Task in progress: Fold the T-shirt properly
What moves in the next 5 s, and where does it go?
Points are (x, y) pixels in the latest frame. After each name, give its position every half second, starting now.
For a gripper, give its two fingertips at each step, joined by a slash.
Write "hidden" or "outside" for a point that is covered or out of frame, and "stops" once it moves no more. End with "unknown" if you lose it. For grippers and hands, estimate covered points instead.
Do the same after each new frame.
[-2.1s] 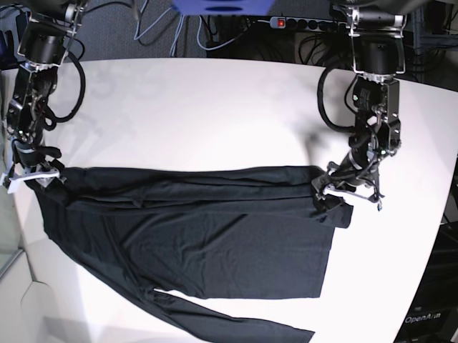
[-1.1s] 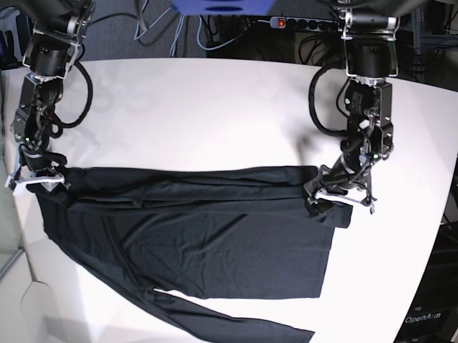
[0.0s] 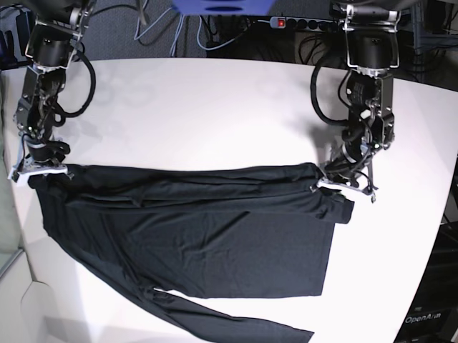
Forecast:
dark long-sleeved T-shirt: (198, 234) (197, 223) (197, 209) (197, 192) (199, 179) (200, 172) (201, 169) stops
robot's left gripper: (325, 188)/(323, 189) (332, 168)/(330, 169) (343, 150)/(342, 151) (347, 130)/(346, 131) (358, 119)/(356, 119) (362, 110)/(360, 111) (365, 111)/(363, 111) (365, 111)/(363, 112) (372, 115)/(369, 116) (389, 108)/(369, 117) (394, 113)/(375, 123)
robot's right gripper: (56, 175)/(55, 174) (52, 158)/(51, 157) (54, 129)/(53, 128) (54, 106)/(53, 105) (61, 98)/(60, 97) (64, 87)/(62, 86) (61, 88)/(60, 87) (64, 90)/(57, 86) stops

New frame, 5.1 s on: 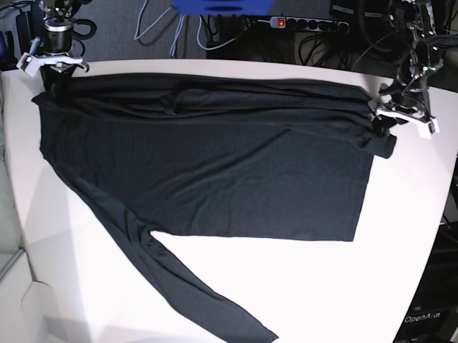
robot's left gripper: (396, 115)/(377, 125) (392, 109)/(373, 118) (390, 111)/(370, 120) (390, 111)/(370, 120) (394, 127)/(373, 136) (397, 183)/(376, 193) (391, 214)/(372, 226) (382, 222)/(359, 229) (370, 224)/(346, 226) (370, 230)/(347, 233) (361, 229)/(338, 232)
robot's right gripper: (64, 91)/(56, 87) (57, 90)/(50, 86) (57, 91)/(49, 87) (56, 89)/(42, 80) (32, 108)/(16, 99) (52, 173)/(34, 169) (75, 206)/(56, 204) (82, 210)/(63, 209) (85, 208)/(66, 207) (89, 207)/(70, 206) (89, 206)/(70, 205)

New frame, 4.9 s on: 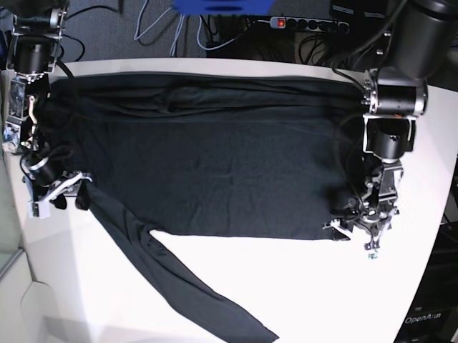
robot's left gripper: (363, 228)/(340, 231) (350, 230)/(330, 231) (341, 227)/(340, 227) (341, 227)/(340, 227) (348, 225)/(346, 225) (350, 219)/(348, 219) (356, 217)/(355, 217) (356, 217)/(355, 217) (356, 217)/(355, 217) (356, 217)/(355, 217) (353, 213)/(352, 213)
robot's right gripper: (89, 206)/(70, 206) (89, 205)/(70, 205) (89, 205)/(70, 205) (97, 208)/(73, 210) (96, 211)/(73, 209) (82, 206)/(61, 201) (94, 202)/(72, 198) (90, 196)/(75, 193) (89, 191)/(75, 188) (91, 187)/(87, 187) (91, 182)/(89, 182)

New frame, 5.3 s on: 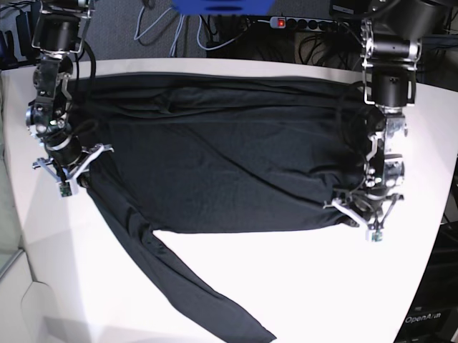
dark long-sleeved T-shirt: (203, 165) (204, 162) (203, 154) (201, 146) (196, 140) (190, 136) (187, 134) stops
robot's left gripper: (353, 220)/(352, 220) (362, 212)/(360, 212) (378, 207)/(376, 207) (386, 190)/(384, 191) (391, 169)/(390, 169) (389, 156)/(388, 156) (386, 140)/(384, 140) (375, 134)/(373, 134) (375, 134)/(373, 134) (382, 134)/(367, 134) (385, 138)/(364, 138)
robot's right gripper: (94, 183)/(92, 183) (93, 188)/(91, 189) (71, 184)/(69, 185) (61, 161)/(59, 161) (53, 142)/(51, 142) (58, 114)/(57, 114) (58, 113)/(56, 113) (62, 102)/(60, 102) (63, 101)/(59, 101) (57, 105)/(41, 103) (36, 119)/(20, 115)

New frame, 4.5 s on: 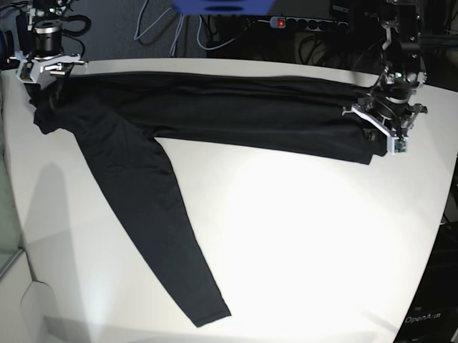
robot's right gripper: (57, 105)/(41, 103) (36, 119)/(20, 115) (63, 176)/(46, 176) (114, 197)/(94, 201) (128, 222)/(109, 225) (139, 228)/(121, 232) (140, 220)/(123, 223) (146, 215)/(133, 217) (145, 213)/(140, 214) (145, 212)/(144, 213) (140, 192)/(138, 192)

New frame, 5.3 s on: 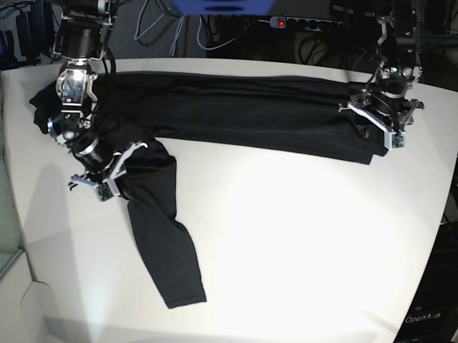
dark long-sleeved T-shirt: (188, 129) (196, 127) (201, 125) (204, 124) (206, 123) stops
robot's right gripper: (137, 192)/(135, 193) (168, 179)/(167, 180) (189, 161)/(187, 163) (214, 134)/(213, 135) (235, 111)/(233, 112) (245, 100)/(243, 101) (248, 98)/(242, 103) (231, 114)/(222, 122) (195, 178)/(176, 192) (168, 207)/(151, 217) (165, 209)/(149, 217)

